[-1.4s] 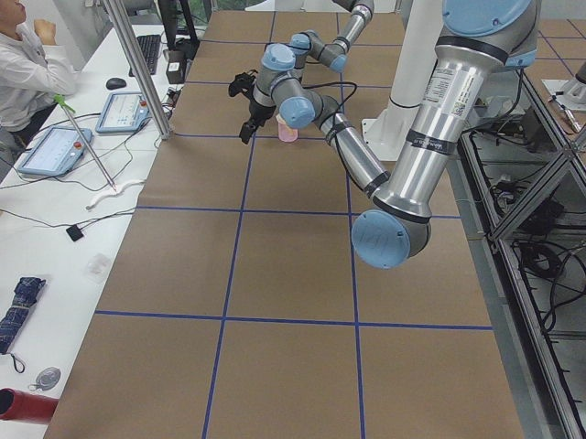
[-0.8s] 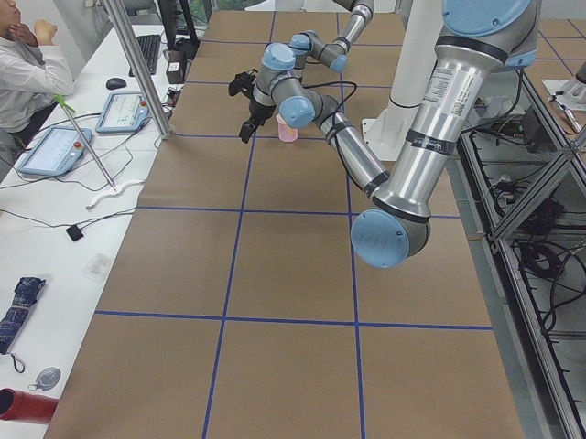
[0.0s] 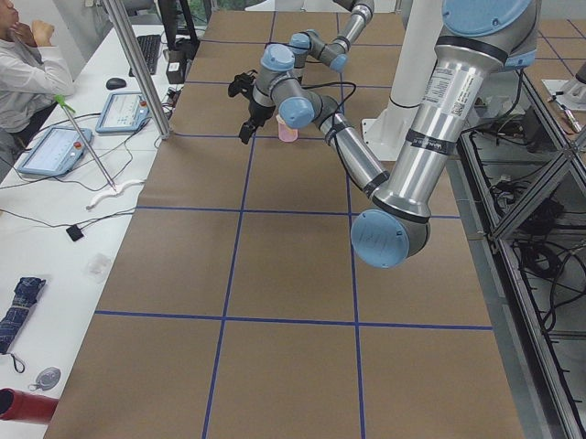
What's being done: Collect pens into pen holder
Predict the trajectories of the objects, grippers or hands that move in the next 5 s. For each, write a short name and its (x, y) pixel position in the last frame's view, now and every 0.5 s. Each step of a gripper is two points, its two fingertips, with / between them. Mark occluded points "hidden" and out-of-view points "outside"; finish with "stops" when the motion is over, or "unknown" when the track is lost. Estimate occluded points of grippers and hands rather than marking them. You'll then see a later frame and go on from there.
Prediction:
robot's left gripper: (244, 143)/(259, 127) (244, 146)/(259, 130) (243, 152)/(257, 136) (244, 154)/(257, 138) (244, 156)/(258, 140) (244, 157)/(257, 140) (243, 157)/(257, 141) (244, 160)/(256, 143) (249, 173)/(257, 155) (259, 204)/(265, 184) (250, 252)/(262, 230)
robot's right gripper: (289, 111)/(288, 109) (282, 103)/(281, 101) (263, 83)/(264, 82) (267, 88)/(268, 88) (272, 95)/(273, 94) (272, 98)/(273, 95) (273, 102)/(276, 93) (264, 100)/(267, 90) (256, 73)/(258, 63) (253, 46)/(252, 37) (254, 26)/(251, 16)

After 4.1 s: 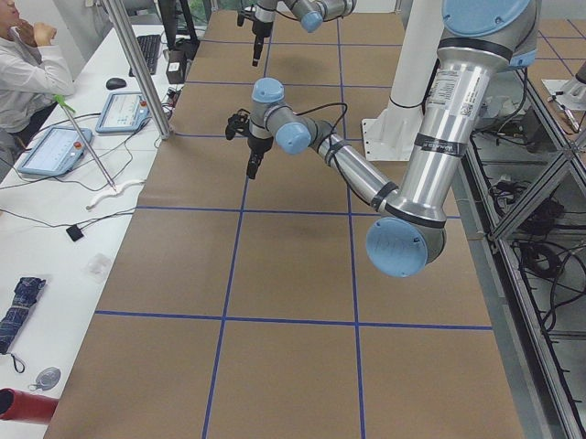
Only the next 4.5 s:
robot's left gripper: (251, 178)/(259, 159) (258, 214)/(265, 194) (248, 263)/(261, 240) (255, 328)/(269, 296) (265, 336)/(273, 300) stops
robot's right gripper: (255, 67)/(257, 57) (253, 42)/(251, 33) (255, 22)/(252, 13) (271, 10)/(267, 1) (283, 9)/(280, 0) (287, 9)/(285, 1) stops

